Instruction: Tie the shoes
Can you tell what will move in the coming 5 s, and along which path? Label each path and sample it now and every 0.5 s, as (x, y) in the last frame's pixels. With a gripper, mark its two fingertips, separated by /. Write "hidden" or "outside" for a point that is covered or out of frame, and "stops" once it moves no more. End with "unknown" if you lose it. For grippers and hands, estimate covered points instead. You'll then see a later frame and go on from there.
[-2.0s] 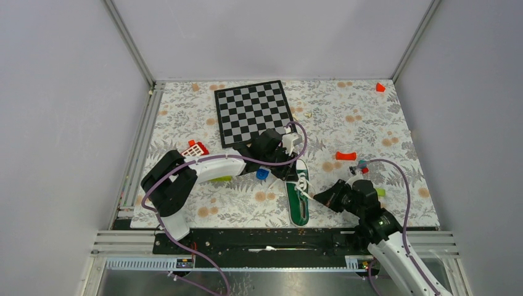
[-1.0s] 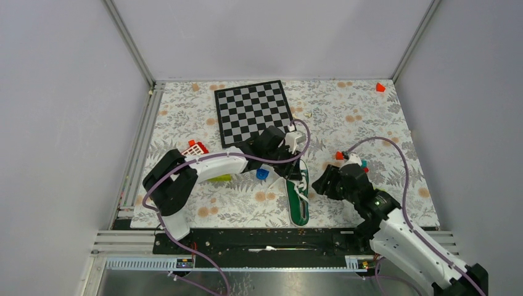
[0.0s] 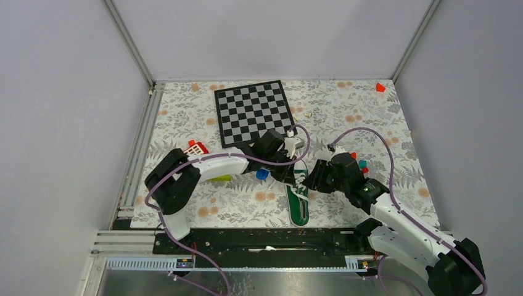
robot's right gripper: (303, 182)/(309, 183) (300, 186)/(304, 186) (292, 191)/(298, 189) (291, 190)/(295, 189) (290, 192)/(293, 191) (296, 184)/(296, 184) (299, 181)/(299, 181) (297, 179)/(297, 179) (301, 178)/(302, 178) (304, 181)/(310, 182) (300, 177)/(307, 177)

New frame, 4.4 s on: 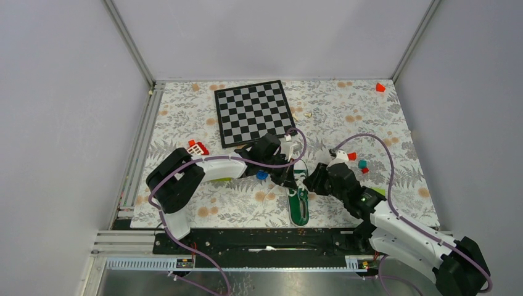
robot's right gripper: (304, 180)/(310, 181) (301, 177)/(306, 177) (302, 176)/(302, 176) (303, 178)/(304, 178) (298, 183)/(300, 183) (293, 181)/(297, 181) (295, 182)/(299, 182) (297, 184)/(299, 184) (294, 181)/(294, 181) (292, 175)/(292, 175) (297, 176)/(297, 176)

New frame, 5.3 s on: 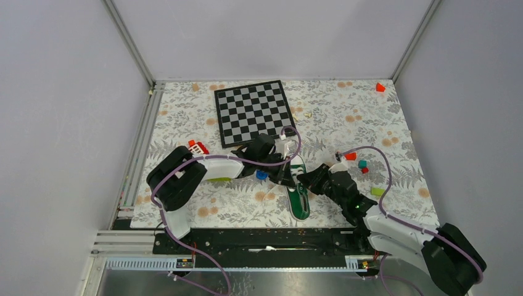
robot's right gripper: (298, 175)/(299, 176) (306, 174)/(308, 175) (292, 172)/(293, 173) (298, 177)/(299, 178) (297, 180)/(303, 181) (292, 178)/(296, 179) (299, 177)/(299, 177) (306, 185)/(306, 185) (303, 175)/(306, 176) (290, 176)/(293, 177) (294, 183)/(297, 184)

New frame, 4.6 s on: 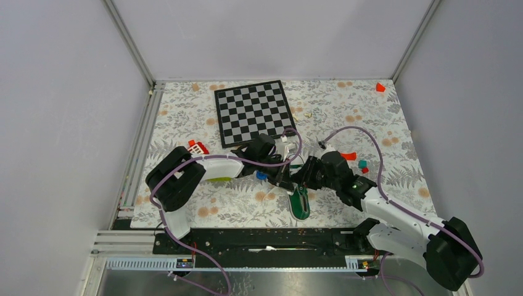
robot's right gripper: (291, 178)/(294, 179) (294, 183)/(298, 184) (293, 183)/(296, 184) (295, 180)/(298, 182) (297, 182)/(297, 182) (297, 174)/(297, 174) (297, 167)/(297, 167) (297, 164)/(297, 164) (295, 176)/(300, 174) stops

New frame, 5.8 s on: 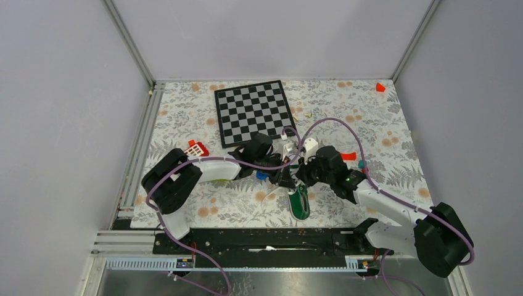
robot's left gripper: (296, 187)/(296, 187) (296, 187)/(296, 187) (291, 180)/(295, 183) (271, 191)/(279, 196) (268, 186)/(276, 192) (268, 199)/(268, 199) (258, 209)/(259, 209) (258, 229)/(258, 230) (259, 229)/(259, 229) (283, 219)/(283, 219) (305, 209)/(306, 209)
robot's right gripper: (296, 174)/(296, 174) (306, 156)/(306, 156) (316, 162)/(316, 162) (317, 161)/(317, 161) (318, 163)/(318, 163) (319, 164)/(319, 164) (321, 159)/(321, 159) (326, 155)/(326, 155) (327, 154)/(327, 154) (284, 153)/(284, 153) (308, 140)/(329, 140)

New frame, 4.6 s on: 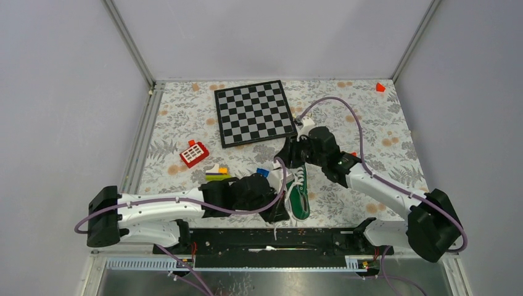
robot's left gripper: (289, 217)/(289, 217) (312, 202)/(312, 202) (337, 164)/(340, 166) (311, 149)/(333, 154) (259, 178)/(279, 173) (266, 184)/(279, 176) (267, 185)/(275, 179) (260, 184)/(260, 184) (260, 183)/(260, 183) (260, 182)/(260, 182) (256, 178)/(256, 178)
robot's right gripper: (275, 157)/(282, 155) (322, 149)/(343, 150) (343, 173)/(363, 180) (364, 169)/(384, 180) (347, 169)/(366, 180) (344, 170)/(362, 181) (344, 171)/(362, 182) (326, 180)/(341, 189) (317, 178)/(325, 183) (315, 174)/(323, 179) (331, 165)/(331, 165)

